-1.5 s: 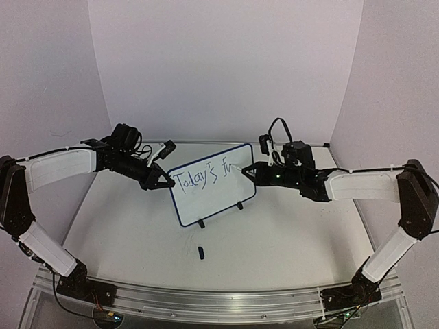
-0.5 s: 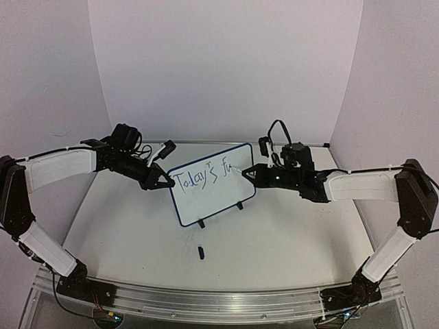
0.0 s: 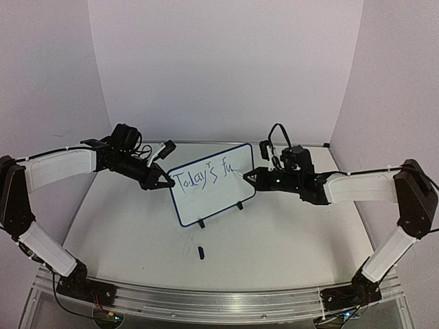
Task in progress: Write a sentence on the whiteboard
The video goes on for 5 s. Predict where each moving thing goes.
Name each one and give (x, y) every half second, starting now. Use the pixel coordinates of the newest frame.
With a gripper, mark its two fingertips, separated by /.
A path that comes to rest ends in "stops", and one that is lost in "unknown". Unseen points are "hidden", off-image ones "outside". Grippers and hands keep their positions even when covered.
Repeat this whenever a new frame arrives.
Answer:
white marker pen: (244, 176) (245, 168) (245, 159) (246, 162) (246, 166) (247, 169) (247, 170) (247, 172) (248, 173) (250, 165) (249, 160)
right gripper: (243, 178)/(244, 175) (243, 169)/(245, 166) (243, 161)/(245, 158) (244, 164)/(246, 161) (245, 167)/(246, 164) (246, 170)/(247, 167) (246, 171)/(247, 168) (246, 174)/(247, 171) (247, 174)/(248, 172) (248, 167)/(250, 164) (248, 162)/(249, 159)

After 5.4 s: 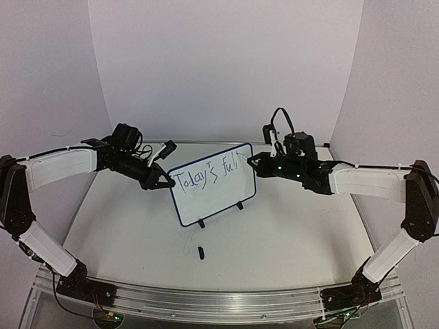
white marker pen: (248, 160) (250, 172) (252, 173) (265, 161) (254, 178) (220, 209) (209, 212) (204, 209) stops
right gripper: (247, 161)/(248, 158) (249, 174)/(250, 171) (250, 175)/(252, 172) (263, 162)/(265, 159) (252, 180)/(254, 176) (218, 211)/(220, 208) (207, 214)/(208, 211) (202, 211)/(204, 208) stops

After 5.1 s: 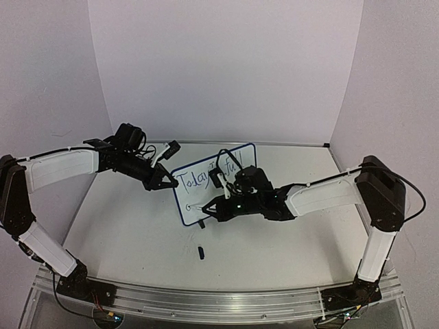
white marker pen: (203, 209) (206, 205) (208, 201) (210, 198) (208, 199) (209, 204) (212, 214) (210, 215) (207, 206) stops
right gripper: (202, 210)/(202, 208) (204, 206)/(205, 203) (207, 202)/(208, 199) (208, 200)/(209, 197) (207, 201)/(208, 198) (208, 205)/(208, 202) (210, 215)/(211, 212) (209, 216)/(210, 213) (206, 208)/(207, 205) stops

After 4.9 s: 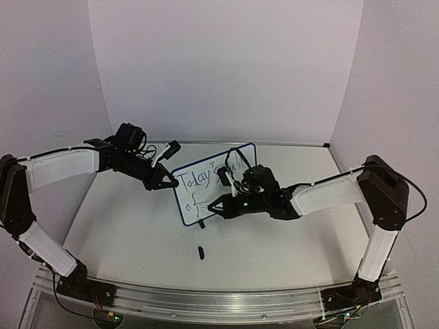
white marker pen: (209, 207) (210, 207) (212, 206) (215, 202) (226, 195) (225, 194) (226, 198) (228, 204) (227, 201) (226, 197) (225, 197)
right gripper: (207, 208)/(208, 206) (209, 208)/(210, 206) (210, 208)/(211, 205) (214, 204)/(215, 200) (224, 197)/(225, 193) (224, 196)/(224, 193) (224, 199)/(225, 197) (226, 206)/(227, 203) (226, 202)/(226, 200) (224, 198)/(225, 195) (224, 199)/(224, 195)

